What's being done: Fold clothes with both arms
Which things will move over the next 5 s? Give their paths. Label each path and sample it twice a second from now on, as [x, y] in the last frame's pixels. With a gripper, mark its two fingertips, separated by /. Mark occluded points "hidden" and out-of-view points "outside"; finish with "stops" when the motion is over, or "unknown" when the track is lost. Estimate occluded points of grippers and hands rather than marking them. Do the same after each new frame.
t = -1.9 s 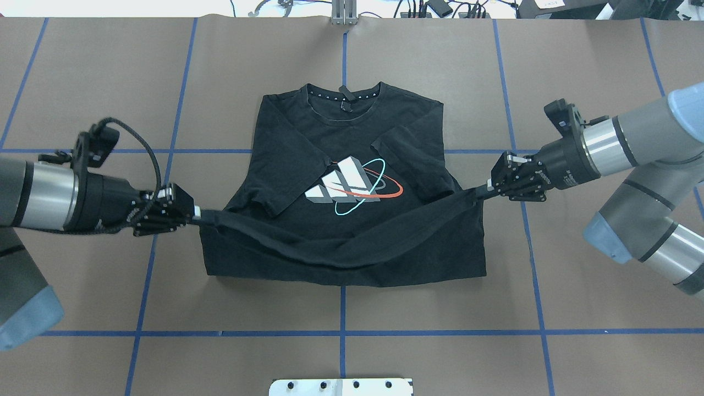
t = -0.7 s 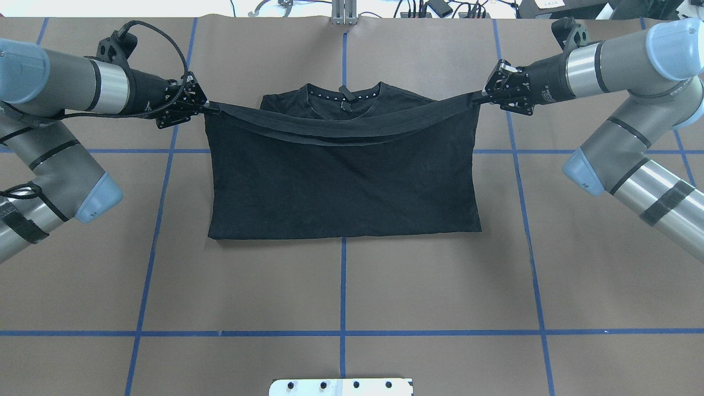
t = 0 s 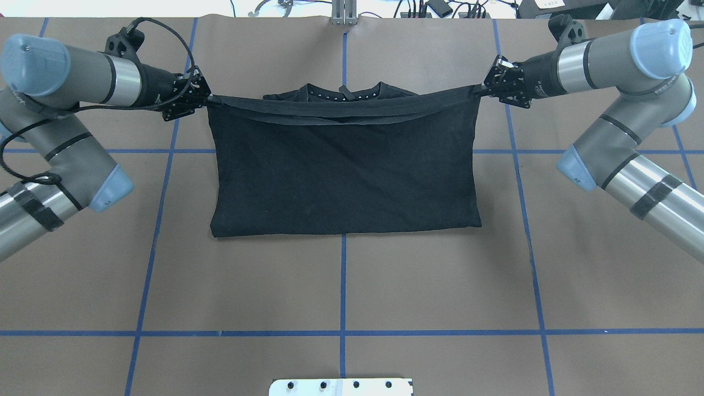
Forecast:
robot's left gripper: [221, 99]/[222, 97] [218, 99]/[219, 97] [218, 98]/[219, 97] [229, 89]/[230, 88] [235, 84]/[236, 83] [235, 84]/[236, 83] [233, 86]/[234, 85] [229, 90]/[238, 81] [217, 91]/[241, 65] [210, 81]/[234, 53] [205, 77]/[230, 48]
robot's right gripper: [472, 88]/[473, 88] [473, 83]/[473, 83] [470, 77]/[471, 77] [458, 72]/[459, 72] [458, 75]/[459, 75] [467, 82]/[467, 82] [469, 87]/[469, 87] [469, 88]/[471, 90] [457, 81]/[475, 98] [455, 102]/[481, 127] [440, 158]/[471, 180]

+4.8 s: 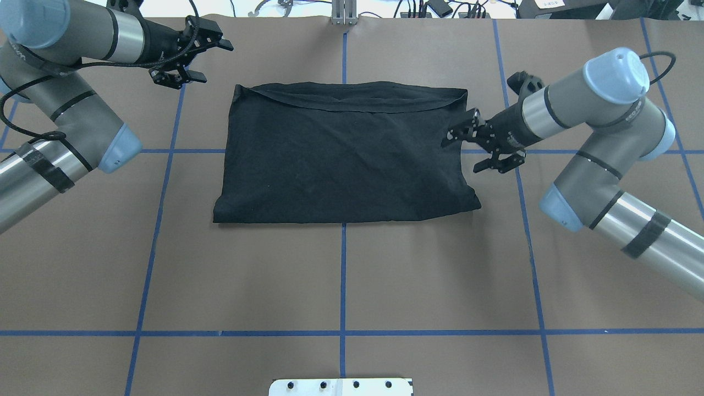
robot's left gripper: [207, 77]/[232, 48] [203, 76]/[228, 47] [203, 75]/[228, 45] [203, 74]/[227, 44] [199, 69]/[223, 39] [197, 66]/[221, 34] [196, 63]/[220, 32] stops
robot's right gripper: [444, 139]/[473, 163] [444, 171]/[477, 194] [456, 172]/[488, 196] [454, 180]/[487, 204] [455, 184]/[482, 203] [458, 188]/[476, 201] [462, 191]/[474, 200] [458, 185]/[486, 205] [450, 193]/[480, 213] [456, 198]/[471, 209] [468, 193]/[469, 194]

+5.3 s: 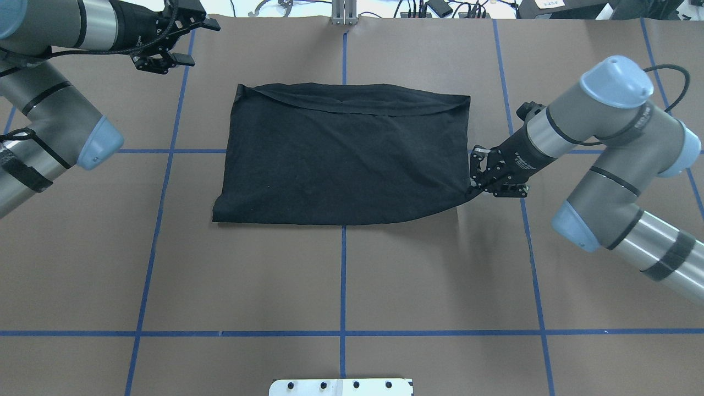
black T-shirt: [347, 154] [344, 201] [342, 241] [344, 248] [344, 249] [344, 249] [344, 249] [344, 249] [344, 249] [347, 248] [351, 247]
robot's left gripper: [195, 59]/[218, 27] [192, 63]/[216, 31] [190, 69]/[213, 38] [195, 78]/[220, 48] [211, 150]/[238, 125] [208, 180]/[239, 160] [197, 182]/[229, 164] [205, 193]/[236, 177] [211, 192]/[232, 181] [227, 183]/[228, 183] [245, 158]/[245, 158]
robot's right gripper: [470, 202]/[471, 202] [425, 293]/[427, 293] [364, 377]/[366, 377] [348, 341]/[374, 350] [369, 229]/[408, 252] [384, 186]/[422, 212] [386, 181]/[423, 207] [390, 175]/[426, 202] [392, 172]/[427, 199] stops

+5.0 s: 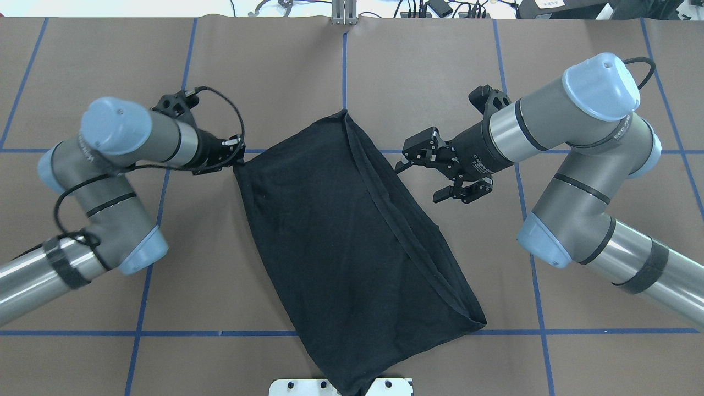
black T-shirt: [351, 248] [356, 228] [355, 210] [349, 201] stops
robot's left gripper: [244, 160]/[245, 159] [281, 107]/[282, 106] [299, 74]/[300, 73] [289, 70]/[302, 64] [256, 63]/[289, 47] [198, 84]/[231, 72] [183, 97]/[216, 85] [169, 101]/[201, 89] [164, 104]/[196, 94] stops
robot's right gripper: [397, 171]/[432, 197] [402, 162]/[437, 189] [405, 156]/[439, 184] [406, 153]/[441, 181] [413, 140]/[448, 165] [404, 121]/[444, 134] [383, 170]/[426, 178] [361, 259]/[407, 257] [370, 270]/[414, 264] [378, 277]/[420, 267] [387, 277]/[428, 266]

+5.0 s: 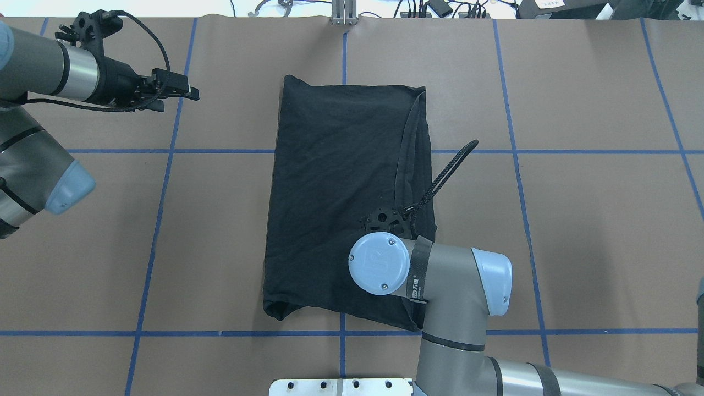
robot's right gripper: [387, 277]/[427, 266] [397, 275]/[437, 263] [400, 276]/[441, 264] [406, 271]/[446, 258] [426, 266]/[466, 252] [428, 262]/[469, 248] [404, 284]/[446, 269] [401, 293]/[441, 277] [403, 295]/[444, 279] [407, 293]/[447, 277] [413, 287]/[453, 272]

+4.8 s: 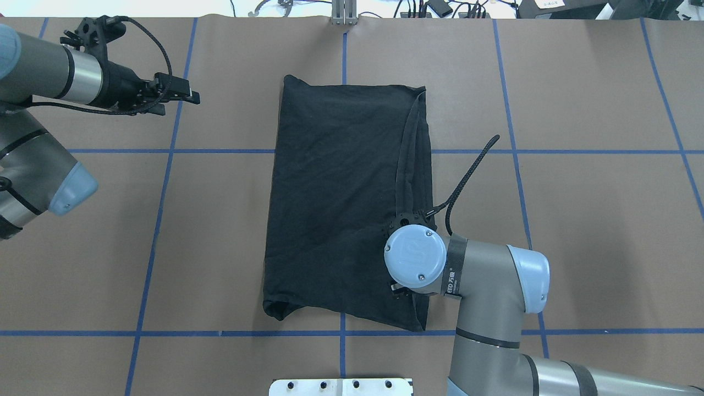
robot's right gripper: [411, 290]/[450, 274] [423, 281]/[463, 266] [434, 273]/[475, 260] [429, 251]/[472, 241] [406, 231]/[449, 221] [387, 211]/[429, 200] [390, 198]/[429, 187] [406, 194]/[444, 183] [416, 190]/[455, 178] [402, 201]/[441, 190] [396, 218]/[434, 206]

